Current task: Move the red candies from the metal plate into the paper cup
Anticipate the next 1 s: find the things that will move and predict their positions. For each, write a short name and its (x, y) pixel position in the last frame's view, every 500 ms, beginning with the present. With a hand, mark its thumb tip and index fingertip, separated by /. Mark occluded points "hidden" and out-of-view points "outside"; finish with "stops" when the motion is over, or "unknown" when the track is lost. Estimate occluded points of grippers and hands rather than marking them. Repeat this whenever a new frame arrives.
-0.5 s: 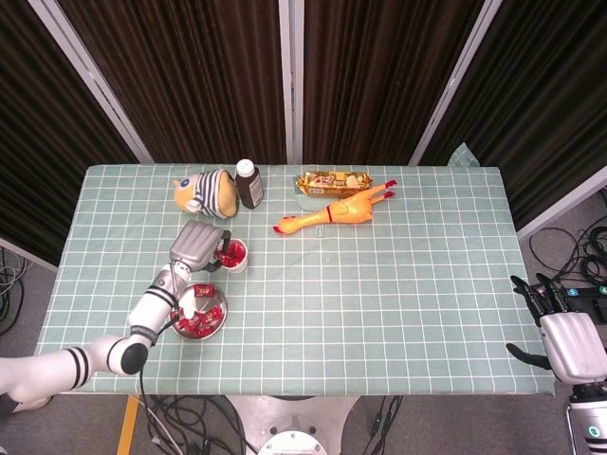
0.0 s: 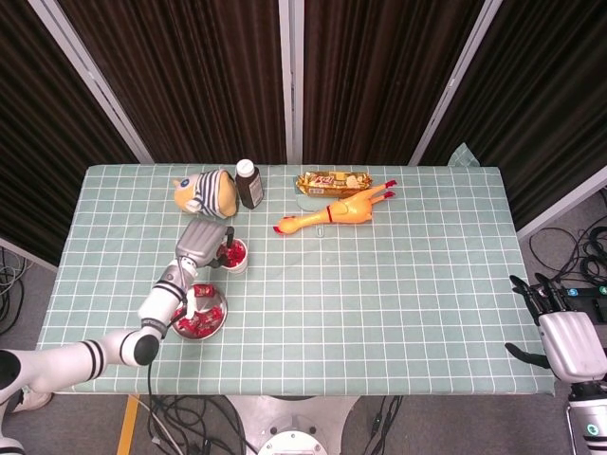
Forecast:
left robot hand: (224, 256)/(229, 246) (209, 260)/(216, 237) (131, 277)/(130, 238)

